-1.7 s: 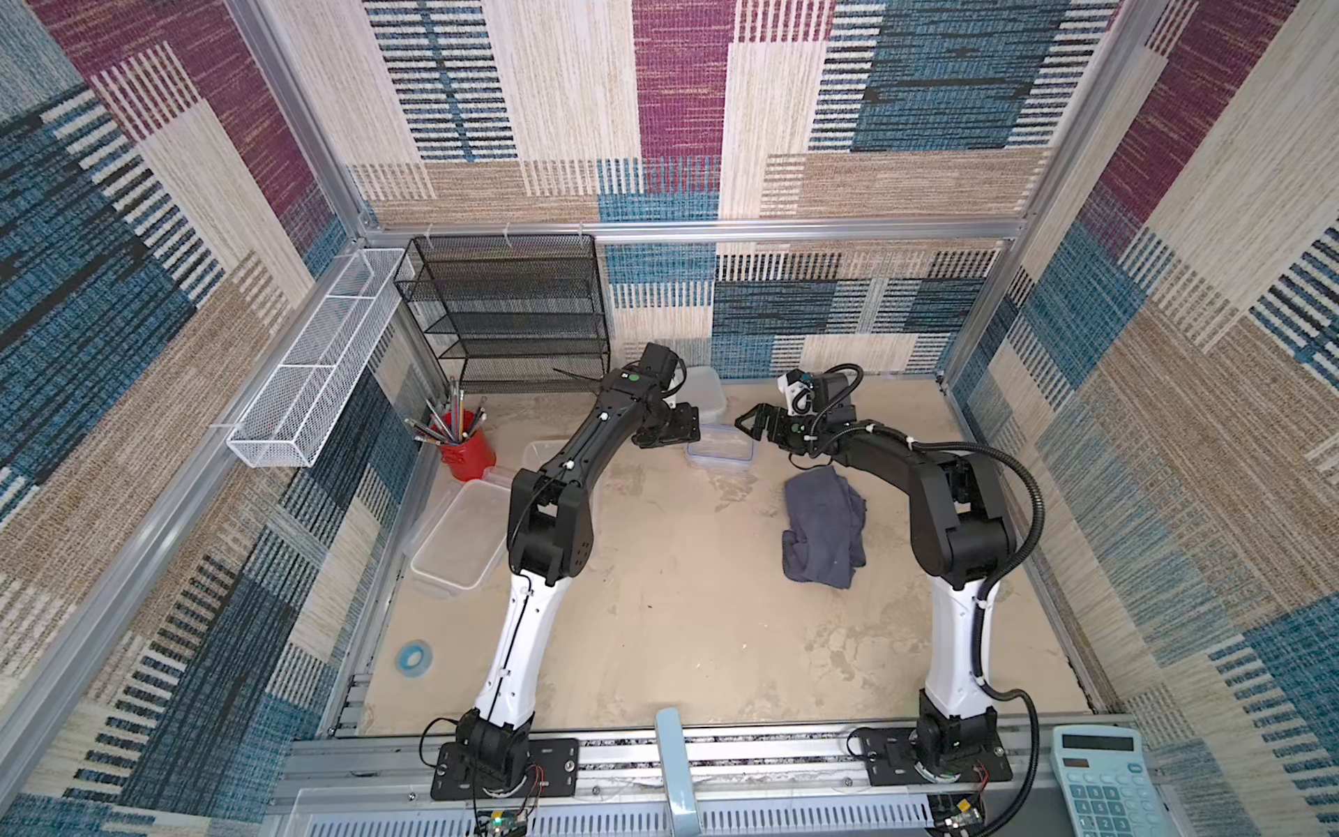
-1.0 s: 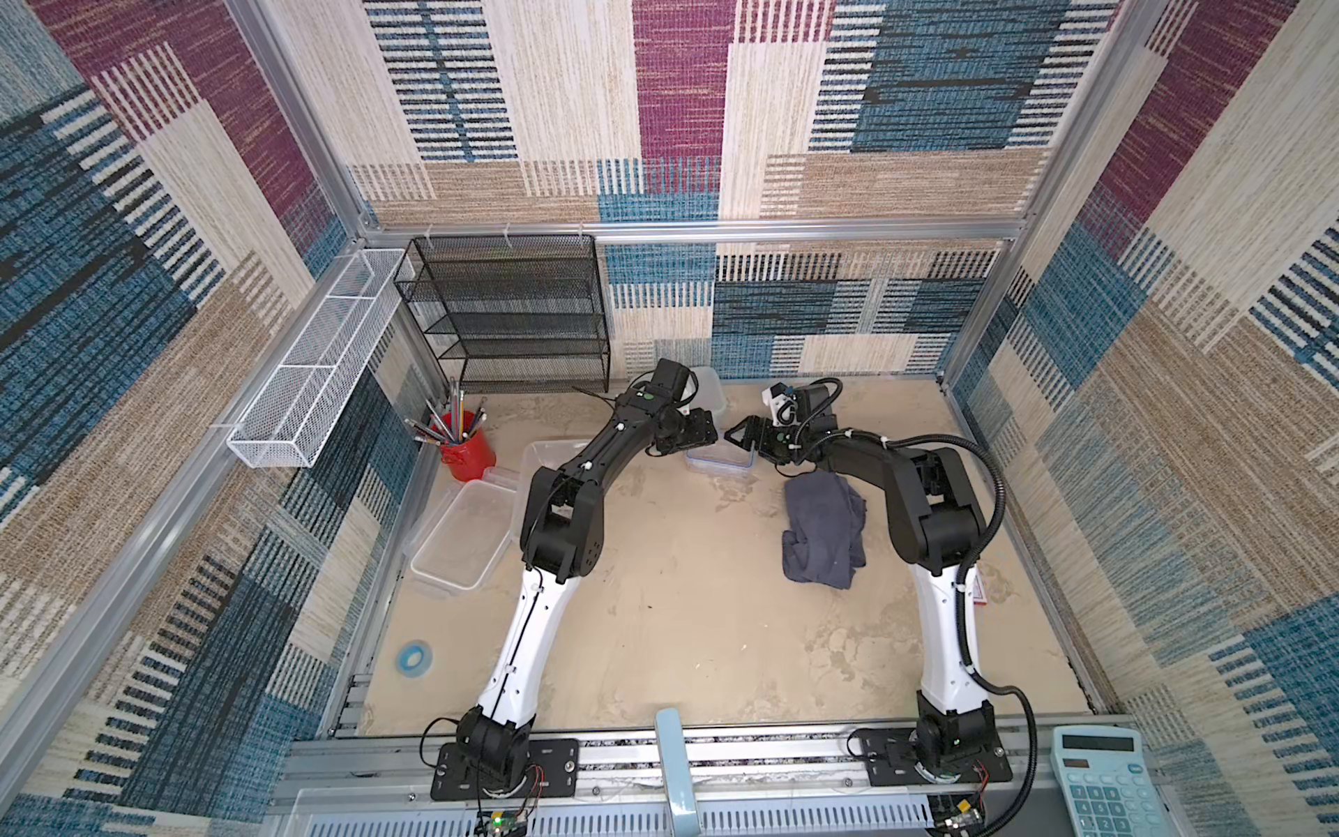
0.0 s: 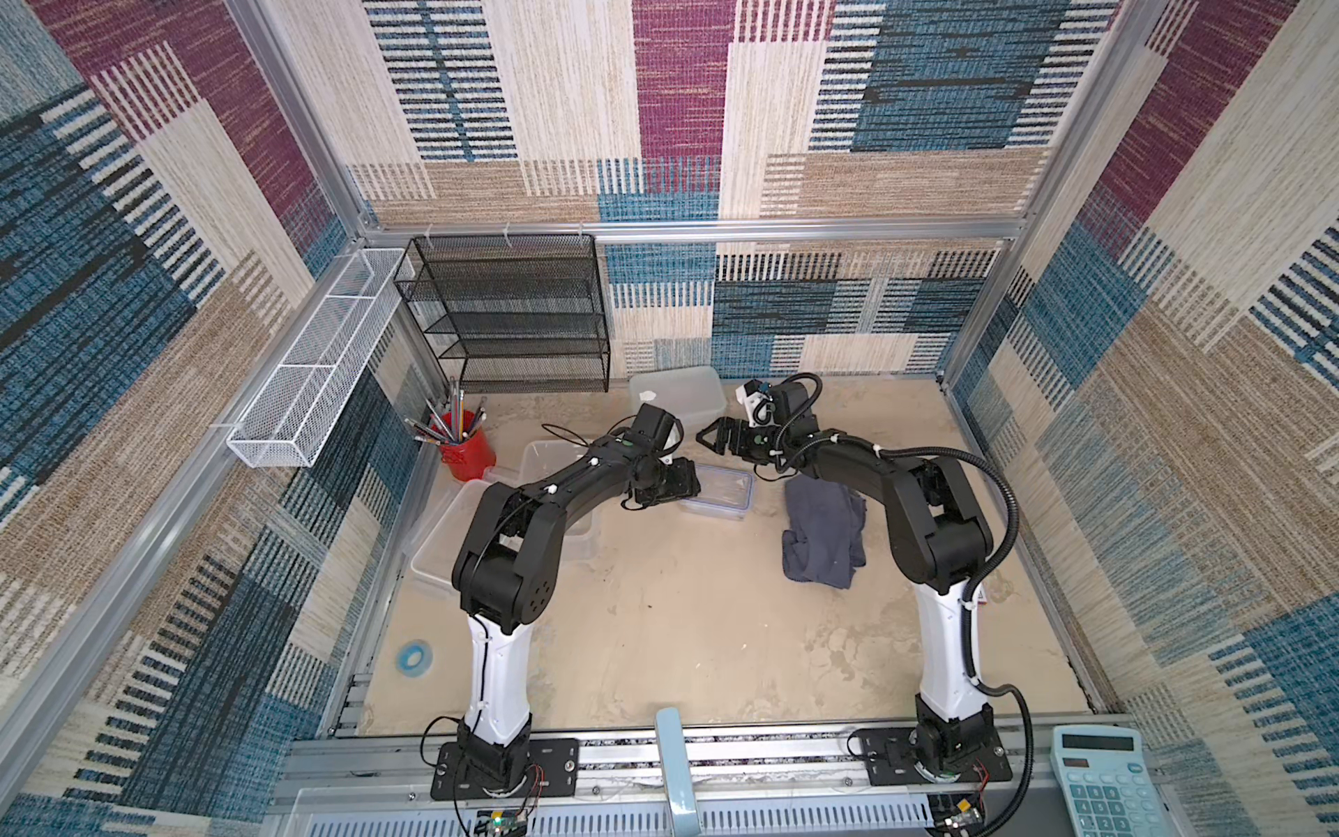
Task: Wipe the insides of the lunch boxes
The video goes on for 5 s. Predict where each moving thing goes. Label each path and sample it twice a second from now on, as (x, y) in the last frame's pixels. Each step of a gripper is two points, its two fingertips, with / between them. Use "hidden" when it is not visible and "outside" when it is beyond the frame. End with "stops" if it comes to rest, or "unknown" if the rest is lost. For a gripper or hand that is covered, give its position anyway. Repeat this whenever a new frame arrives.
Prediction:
robot's right gripper: (699, 436)/(729, 445) (731, 445)/(766, 455) (734, 476)/(757, 497) (739, 477)/(757, 503) (745, 477)/(754, 499) (749, 467)/(757, 490) (746, 466)/(758, 493) (738, 462)/(748, 487) (735, 455)/(742, 475) stops

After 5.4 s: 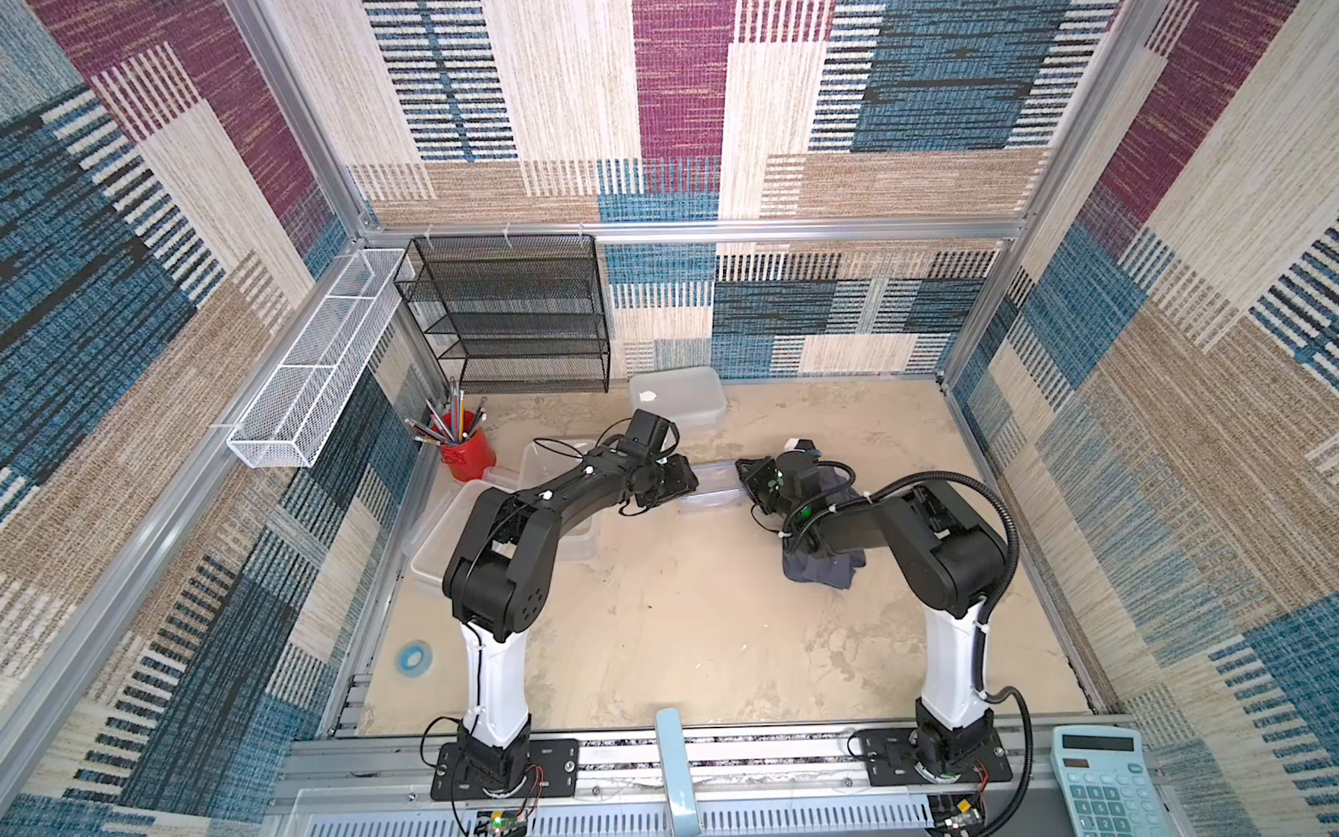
small clear lunch box with blue-rimmed lid: (709, 485) (711, 490) (713, 491) (713, 492) (713, 493) (715, 504) (719, 519) stops
robot's right gripper: (737, 463)/(739, 467) (729, 465)/(754, 490) (731, 438)/(767, 462) (724, 448)/(726, 448) (713, 467)/(714, 467) (722, 483)/(723, 483) (722, 482)/(730, 484) (721, 483)/(729, 485) (719, 523)/(722, 523) (712, 527)/(713, 527) (706, 529)/(707, 529)

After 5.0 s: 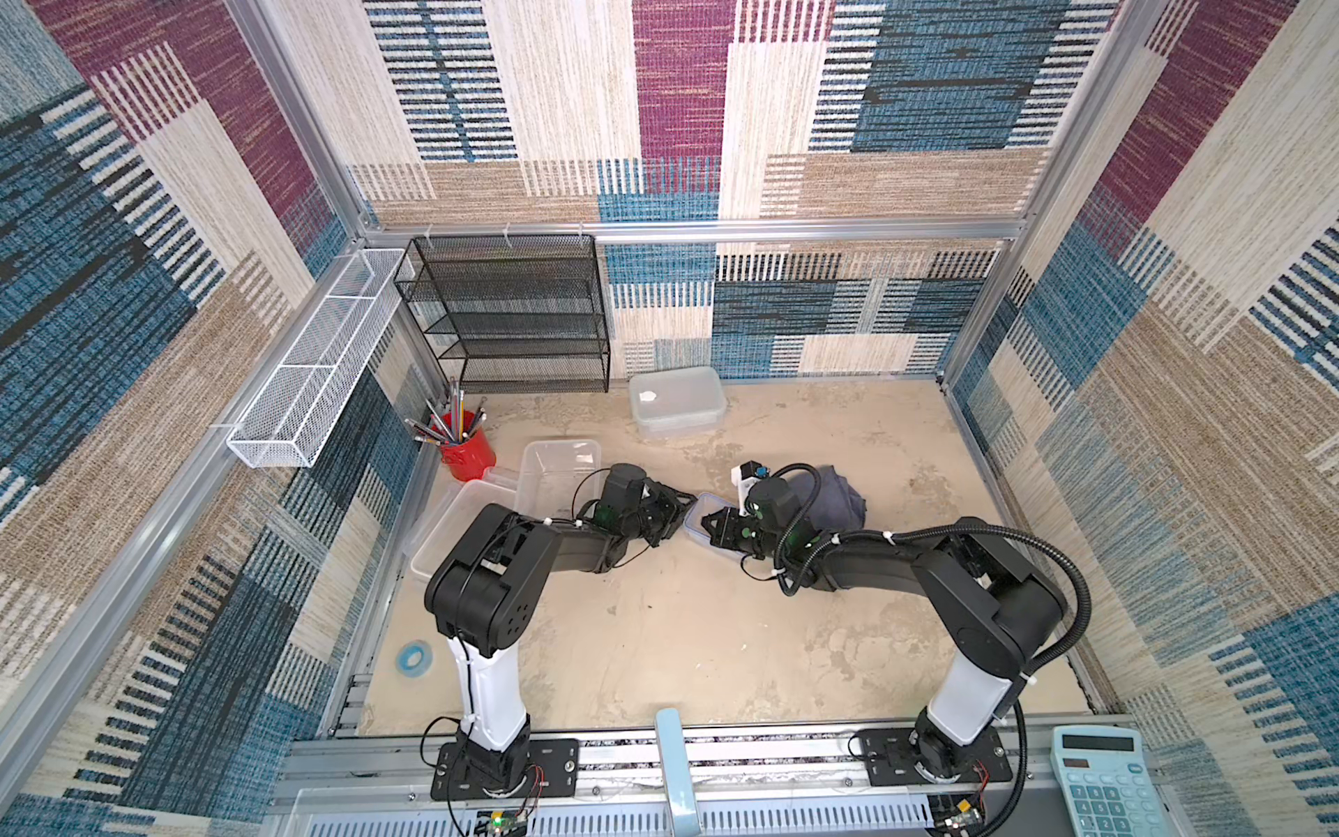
robot's left gripper: (690, 510)/(697, 498) (689, 511)/(697, 497) (688, 515)/(699, 497) (691, 513)/(702, 496) (693, 508)/(700, 497) (694, 506)/(699, 497) (695, 501)/(696, 499) (686, 510)/(697, 498) (673, 483)/(694, 466) (666, 533)/(702, 517) (694, 549)/(722, 529)
robot's right gripper: (706, 529)/(707, 529) (704, 530)/(705, 530) (707, 520)/(712, 520) (716, 523)/(728, 523) (708, 518)/(717, 519) (709, 516)/(718, 517) (708, 518)/(717, 519) (708, 520)/(717, 522) (698, 499)/(725, 500) (723, 496)/(766, 496) (723, 525)/(755, 531)

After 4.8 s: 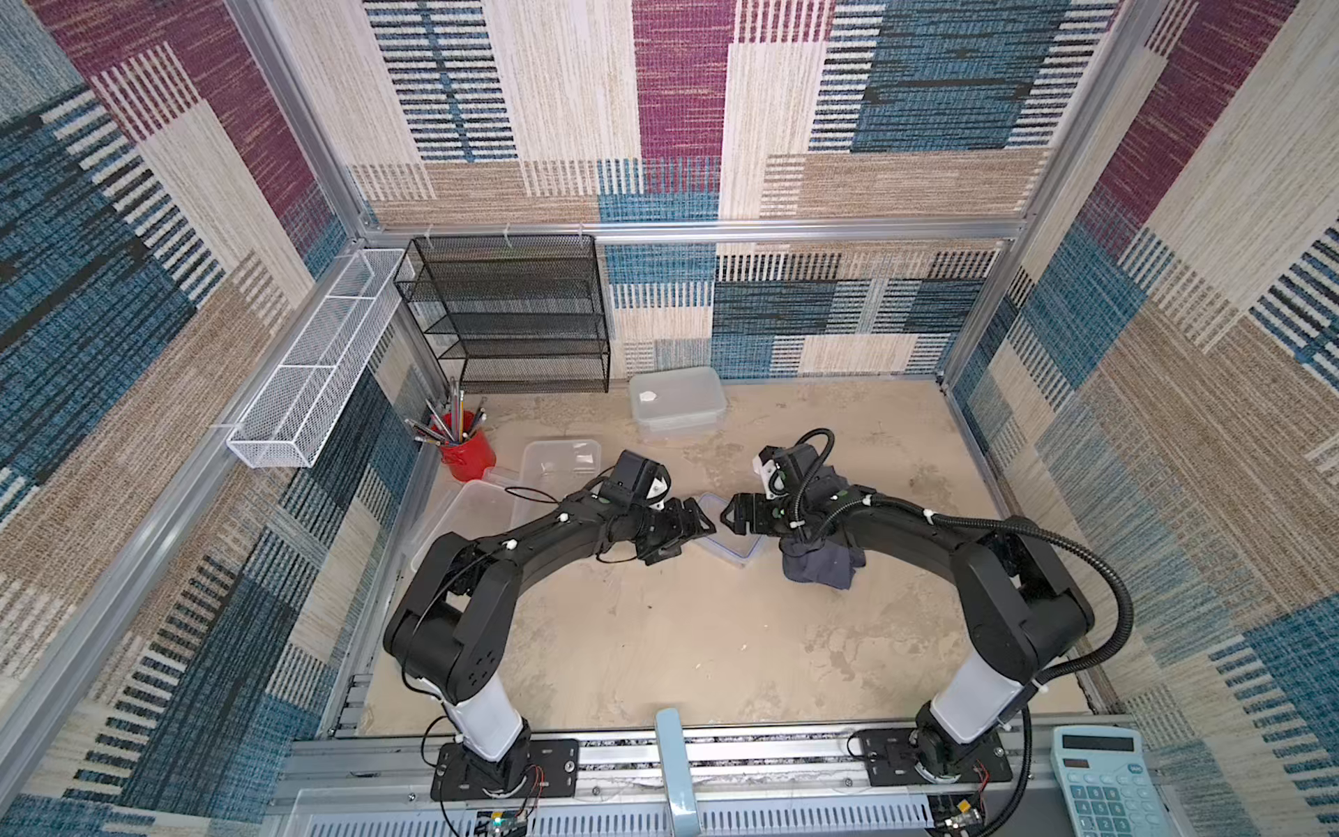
small clear lunch box with blue-rimmed lid: (730, 527) (722, 523) (714, 515) (709, 506) stops
robot's left gripper: (683, 549)/(715, 529) (699, 545)/(721, 526) (692, 516)/(714, 501) (682, 508)/(704, 493) (681, 512)/(703, 496) (685, 512)/(706, 496) stops
robot's right gripper: (722, 517)/(759, 520) (729, 538)/(751, 546) (717, 518)/(734, 526) (704, 499)/(739, 514) (719, 497)/(744, 513) (718, 489)/(737, 508) (719, 491)/(733, 510) (730, 491)/(735, 510) stops

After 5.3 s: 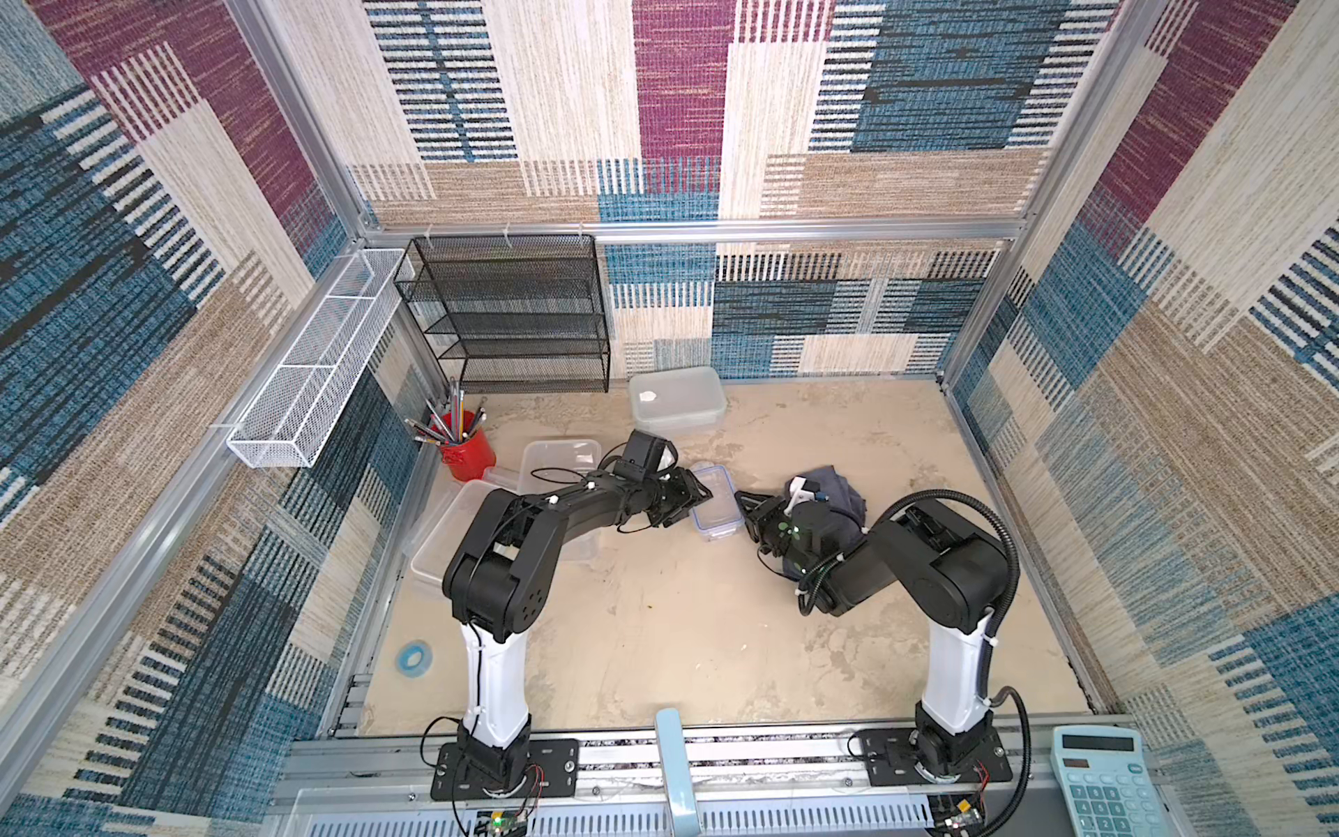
robot's left gripper: (695, 512)/(712, 498) (694, 511)/(711, 498) (693, 510)/(711, 497) (697, 515)/(715, 502) (697, 516)/(714, 503) (694, 515)/(711, 501) (692, 513)/(710, 500) (673, 511)/(707, 492) (661, 495)/(700, 478) (657, 506)/(694, 480) (676, 521)/(695, 496)
robot's right gripper: (735, 494)/(737, 501) (734, 492)/(738, 498) (734, 492)/(739, 497) (729, 490)/(741, 504) (734, 482)/(738, 500) (738, 490)/(739, 493) (735, 483)/(739, 492) (728, 474)/(747, 498) (737, 455)/(768, 474) (720, 451)/(721, 451) (711, 485)/(712, 485)

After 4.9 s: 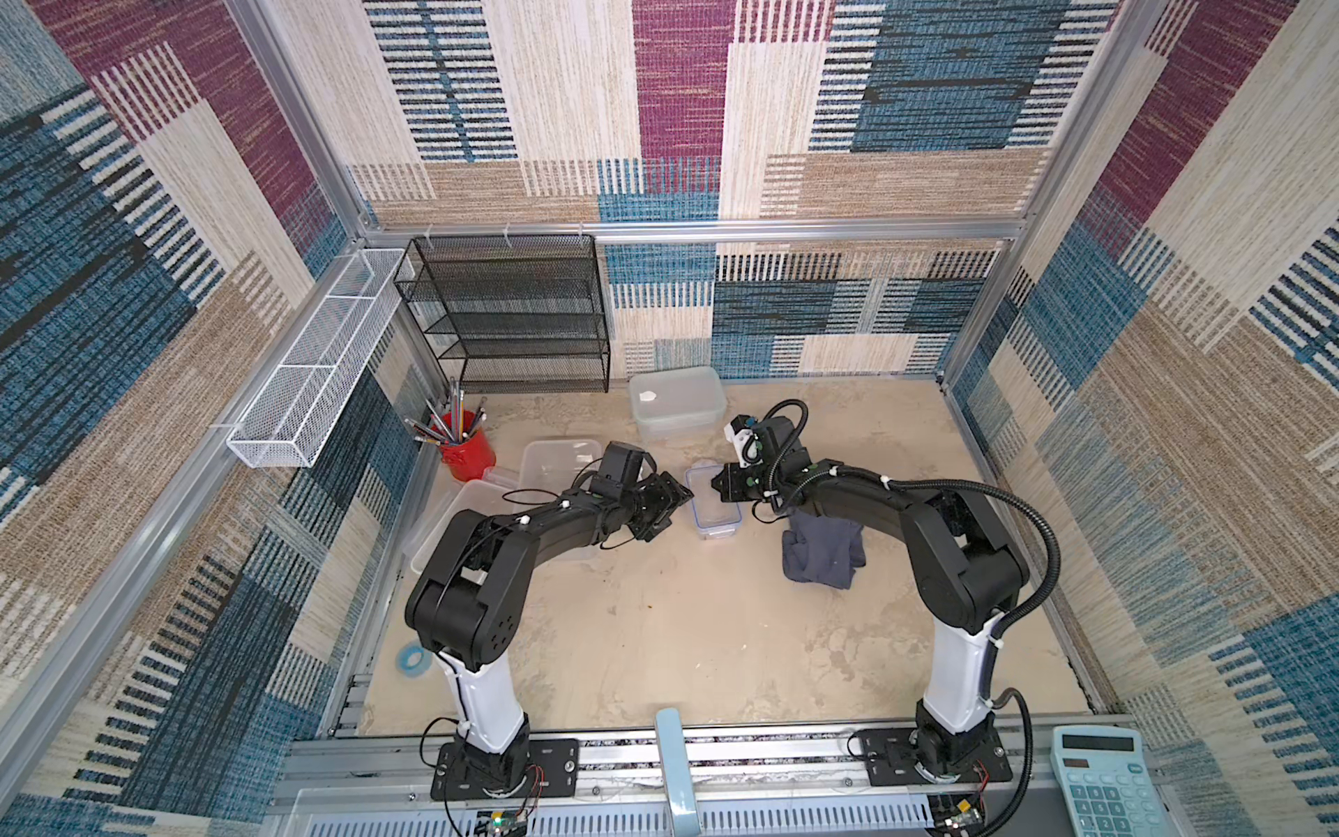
robot's left gripper: (671, 518)/(692, 494) (691, 511)/(700, 490) (697, 503)/(702, 493) (695, 505)/(699, 495) (692, 506)/(697, 497) (690, 502)/(698, 494) (688, 498)/(697, 491) (687, 493)/(696, 487) (662, 512)/(663, 512) (676, 484)/(692, 476) (701, 487)/(722, 470)
robot's right gripper: (713, 484)/(714, 484) (704, 491)/(705, 491) (709, 490)/(710, 490) (712, 494)/(713, 495) (714, 502)/(715, 502) (712, 503)/(712, 503) (711, 500)/(712, 500) (712, 498)/(713, 498) (708, 492)/(709, 493) (714, 466)/(723, 467) (731, 496)/(770, 505)

